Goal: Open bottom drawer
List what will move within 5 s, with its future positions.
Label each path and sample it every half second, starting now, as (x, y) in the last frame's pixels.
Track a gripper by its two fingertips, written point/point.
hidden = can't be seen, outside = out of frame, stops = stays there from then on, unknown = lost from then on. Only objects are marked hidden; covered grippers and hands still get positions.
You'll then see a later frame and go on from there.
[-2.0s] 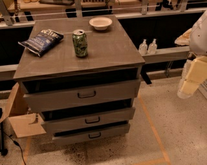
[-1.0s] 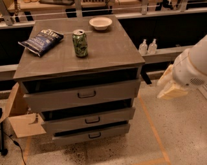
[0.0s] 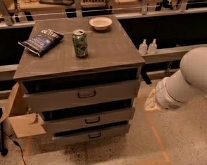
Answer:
robot gripper: (145, 105)/(146, 110) (134, 119)/(135, 122) (121, 134)/(122, 138) (113, 137)/(114, 140) (111, 135)/(111, 138) (111, 131)/(111, 134) (115, 129)/(115, 132) (115, 132)/(115, 135) (115, 135)/(115, 138) (114, 137)/(113, 139) (112, 135)/(111, 138)

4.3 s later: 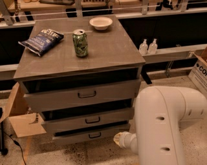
robot gripper: (114, 137)/(114, 140) (112, 136)/(112, 138) (110, 134)/(110, 137) (109, 132)/(109, 135) (108, 130)/(108, 132) (109, 128)/(109, 131) (110, 127)/(110, 130) (110, 127)/(110, 129) (110, 126)/(110, 129) stops

